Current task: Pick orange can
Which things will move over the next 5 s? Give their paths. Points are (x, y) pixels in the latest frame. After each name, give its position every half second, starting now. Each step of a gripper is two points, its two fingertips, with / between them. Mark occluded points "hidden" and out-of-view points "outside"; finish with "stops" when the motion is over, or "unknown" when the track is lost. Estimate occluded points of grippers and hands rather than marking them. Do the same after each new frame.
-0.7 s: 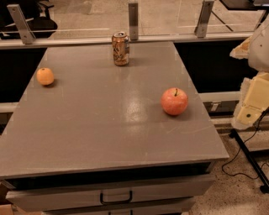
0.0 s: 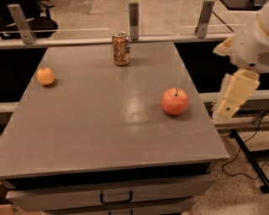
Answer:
orange can: (121, 49) (121, 49) (121, 49) (121, 49) (121, 49) (121, 49) (121, 49) (121, 49) (120, 49) (117, 49) (111, 50)
robot gripper: (218, 120)/(214, 51) (174, 94)/(179, 35) (157, 85)/(166, 29) (146, 81)/(158, 28) (124, 71)/(139, 26) (111, 65)/(126, 30) (106, 64)/(122, 34) (106, 62)/(121, 35) (109, 56)/(118, 39) (110, 53)/(115, 43) (105, 55)/(110, 43)

